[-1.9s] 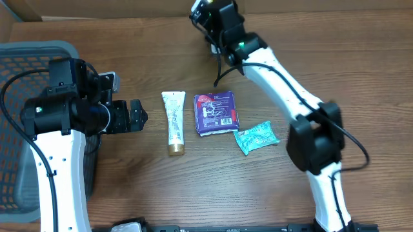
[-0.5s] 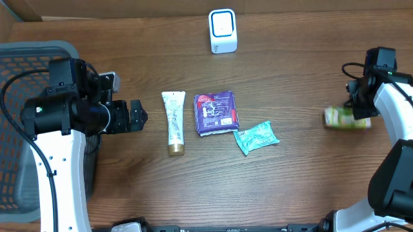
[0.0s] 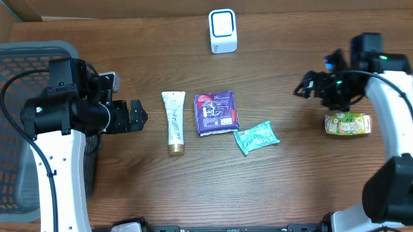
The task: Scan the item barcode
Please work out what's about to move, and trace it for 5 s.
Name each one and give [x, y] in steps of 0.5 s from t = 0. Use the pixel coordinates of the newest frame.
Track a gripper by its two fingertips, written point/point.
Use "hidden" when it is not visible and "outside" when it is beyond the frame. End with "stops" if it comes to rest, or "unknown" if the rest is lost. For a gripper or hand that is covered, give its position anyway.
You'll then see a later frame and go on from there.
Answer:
teal wipes packet: [256, 137] [256, 137] [256, 138] [261, 124] [264, 89] [268, 61] [254, 33] hidden hidden hidden hidden
right gripper: [296, 93]/[303, 95] [270, 118]/[276, 118] [262, 132]/[267, 130] [269, 120]/[272, 121] [276, 86]/[278, 88] [281, 60]/[284, 62] [254, 35]/[256, 37] [231, 9]/[234, 11] [227, 7]/[229, 10] [220, 16]/[222, 19] [251, 30]/[254, 32]

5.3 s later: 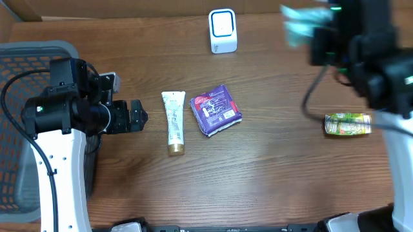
teal wipes packet: [308, 24] [363, 90] [356, 91] [350, 92] stops
purple liner pack: [216, 110] [216, 110] [216, 110] [216, 110] [216, 110] [218, 108] [223, 102] [225, 100] [228, 103] [231, 105] [226, 103]
right gripper: [312, 34]/[315, 35] [367, 89]/[369, 92] [297, 95]/[302, 99] [227, 101]/[234, 106] [197, 118]/[205, 117] [203, 129]/[211, 125] [241, 106]/[253, 110] [225, 104]/[244, 116] [235, 110]/[246, 111] [248, 105]/[257, 107] [235, 105]/[248, 109]

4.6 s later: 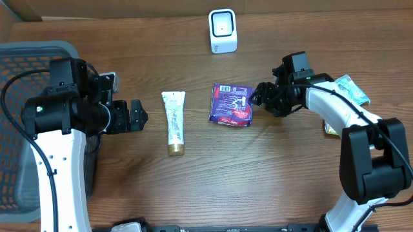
purple liner pack: [231, 105] [225, 103] [232, 92] [254, 70] [276, 34] [252, 3] [245, 3] [245, 2] [252, 5] [235, 13] [212, 46]
right gripper: [250, 101]/[262, 106] [231, 106]/[244, 110] [241, 101]/[245, 103] [264, 83]/[267, 85] [284, 50]/[287, 52] [250, 5]/[253, 8] [244, 3]/[247, 6] [244, 2]/[247, 5] [249, 3]/[252, 6] [232, 12]/[235, 15] [208, 44]/[210, 46]

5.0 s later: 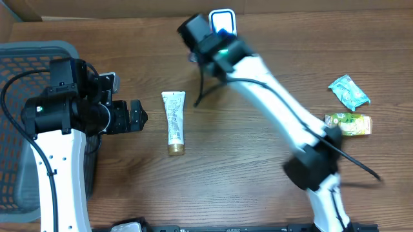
purple liner pack: [212, 46] [338, 43] [354, 95] [365, 95] stops
white tube with gold cap: [175, 122] [175, 122] [175, 122] [175, 122] [175, 122] [166, 124] [166, 124] [164, 125] [227, 123] [239, 123] [243, 119]
right gripper: [208, 44]/[210, 46] [336, 48]/[338, 50] [359, 90]/[362, 93] [288, 59]/[298, 59] [205, 103]/[214, 106] [170, 128]/[176, 126] [158, 128]/[169, 131] [163, 128]/[168, 130] [225, 123]/[232, 125] [215, 133]/[224, 134] [240, 126]/[249, 128]

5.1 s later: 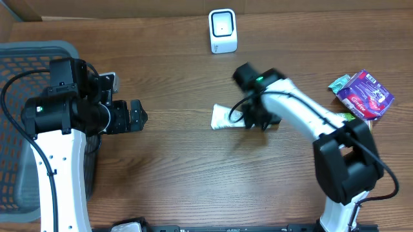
white tube with gold cap: [244, 119] [248, 118] [243, 116] [241, 114] [247, 118] [242, 113] [243, 117] [241, 117] [235, 110] [243, 78] [250, 71]
right gripper: [248, 124]/[257, 126] [259, 97]/[268, 100] [240, 118]/[249, 121] [235, 123]/[243, 123] [246, 132]/[248, 124] [248, 131]/[247, 122] [241, 121]/[250, 123] [241, 120]/[249, 119] [234, 117]/[241, 116] [242, 92]/[246, 93] [247, 85]/[251, 87]

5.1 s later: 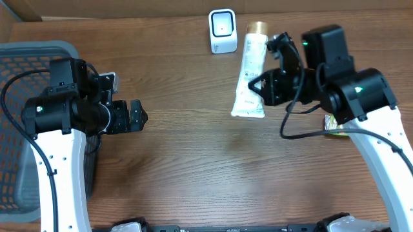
white tube with gold cap: [252, 70] [245, 47] [239, 23] [264, 33] [310, 66] [356, 99] [369, 130] [361, 160] stops
right gripper: [248, 85]/[252, 87] [244, 57]/[247, 59] [239, 28]/[242, 31] [264, 35]/[267, 38] [308, 65]/[311, 68] [352, 95]/[355, 99] [369, 112]/[375, 117] [369, 120]/[378, 128] [374, 104]/[369, 143] [378, 110]/[363, 150] [365, 112]/[337, 134]

